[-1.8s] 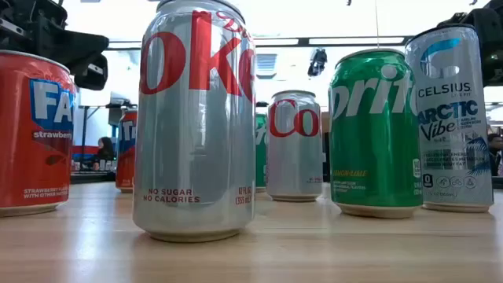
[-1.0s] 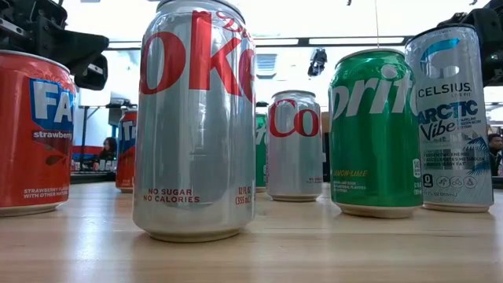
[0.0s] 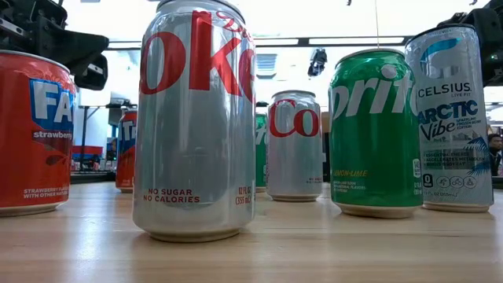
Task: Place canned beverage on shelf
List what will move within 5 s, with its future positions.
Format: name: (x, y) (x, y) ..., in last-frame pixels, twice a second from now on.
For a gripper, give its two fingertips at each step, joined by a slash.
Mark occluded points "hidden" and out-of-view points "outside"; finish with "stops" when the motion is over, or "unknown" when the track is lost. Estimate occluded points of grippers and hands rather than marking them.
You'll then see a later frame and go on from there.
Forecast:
robot's left gripper: (106, 42)/(106, 42) outside outside outside outside (147, 8)/(147, 8) (172, 19)/(172, 19) (179, 13)/(179, 13) (191, 1)/(191, 1) outside outside
robot's right gripper: (383, 82)/(383, 83) (383, 82)/(383, 83) (384, 50)/(384, 51) (372, 44)/(372, 44) (369, 29)/(369, 30) (371, 28)/(371, 29) (372, 29)/(372, 29) (366, 28)/(366, 29) (351, 56)/(351, 57) (364, 47)/(364, 48) (369, 45)/(369, 46)

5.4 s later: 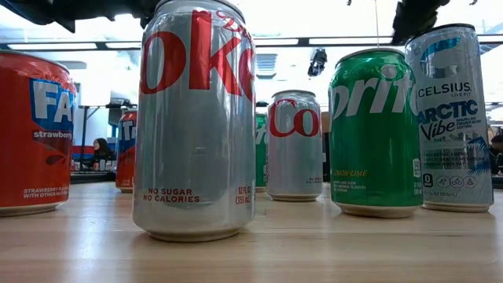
robot's right gripper: (392, 45)/(392, 45) (405, 61)/(404, 61) (404, 63)/(404, 63) (396, 58)/(395, 68) (404, 57)/(395, 71) (404, 66)/(397, 79) (403, 71)/(396, 83) (407, 94)/(400, 100) (407, 106)/(400, 109) (406, 105)/(400, 107) (398, 88)/(394, 93)

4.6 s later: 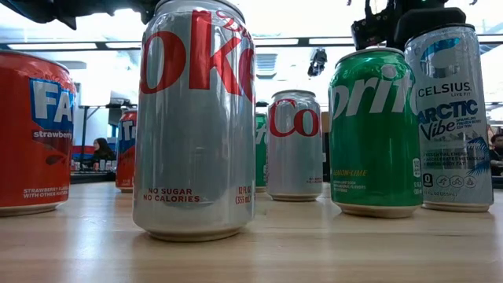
slim silver Celsius can: hidden hidden hidden (343, 35) (309, 36) (283, 55) (283, 70) (285, 75) (286, 73) (287, 64) (289, 55)
robot's right gripper: (406, 104)/(400, 107) (395, 79)/(392, 85) (390, 29)/(388, 41) outside/(362, 14) outside/(312, 6) (282, 38)/(285, 41) (285, 51)/(289, 56) (286, 54)/(290, 58) (287, 54)/(290, 58) (291, 31)/(293, 37) (292, 27)/(294, 33)

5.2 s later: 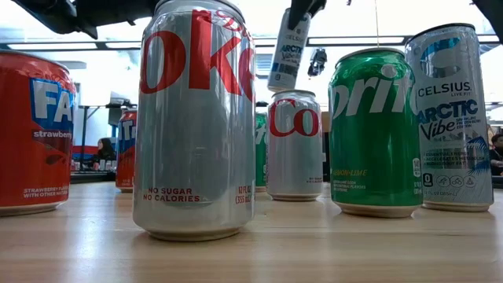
slim silver Celsius can: (289, 51) (279, 55) (280, 56) (289, 59) (290, 58) (290, 56) (288, 52) (286, 49) (284, 49) (282, 57) (272, 63)
robot's left gripper: outside outside outside outside (225, 7)/outside (273, 40)/(277, 29) (281, 48)/(287, 37) (287, 45)/(291, 33) (287, 43)/(291, 34) (282, 52)/(286, 44) (274, 56)/(279, 49)
robot's right gripper: (291, 29)/(295, 35) (275, 30)/(284, 37) (288, 36)/(297, 42) (291, 36)/(298, 44) (291, 34)/(297, 42) (293, 35)/(296, 42) (292, 27)/(294, 35) (290, 25)/(291, 34) (287, 24)/(289, 33) (274, 20)/(278, 30) (276, 1)/(279, 15)

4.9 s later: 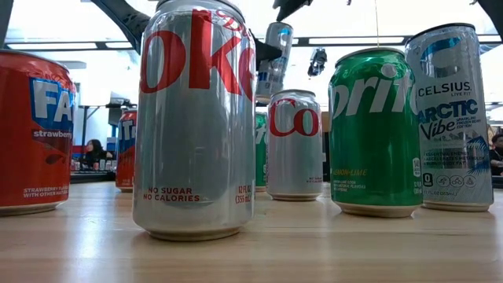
slim silver Celsius can: (273, 63) (267, 64) (266, 66) (265, 67) (265, 68) (266, 69) (268, 70) (277, 79) (296, 86) stops
robot's left gripper: (275, 57)/(279, 49) (268, 58)/(273, 50) (265, 65)/(270, 57) (265, 63)/(270, 55) (265, 59)/(270, 50) (265, 58)/(270, 49) (264, 58)/(270, 46) (250, 52)/(257, 39) (227, 34)/(231, 20) (211, 27)/(216, 14) (213, 29)/(218, 16)
robot's right gripper: (274, 10)/(277, 21) outside outside/(272, 11) (275, 12)/(284, 22) (274, 31)/(284, 43) (256, 36)/(267, 47) (258, 40)/(267, 48) (271, 55)/(284, 62) (287, 65)/(302, 68) (283, 62)/(298, 68) (283, 67)/(298, 71)

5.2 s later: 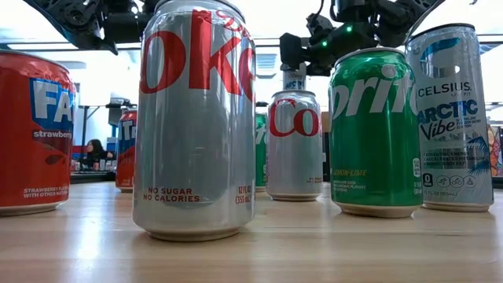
robot's left gripper: (213, 29)/(218, 16) (213, 30)/(218, 17) (213, 30)/(218, 17) (204, 7)/outside outside outside outside stops
robot's right gripper: (282, 67)/(299, 72) (283, 62)/(301, 68) (291, 37)/(309, 48) (299, 23)/(315, 36) (304, 35)/(315, 45) (315, 50)/(316, 51) (315, 70)/(315, 70) (311, 85)/(311, 85) (305, 93)/(305, 93) stops

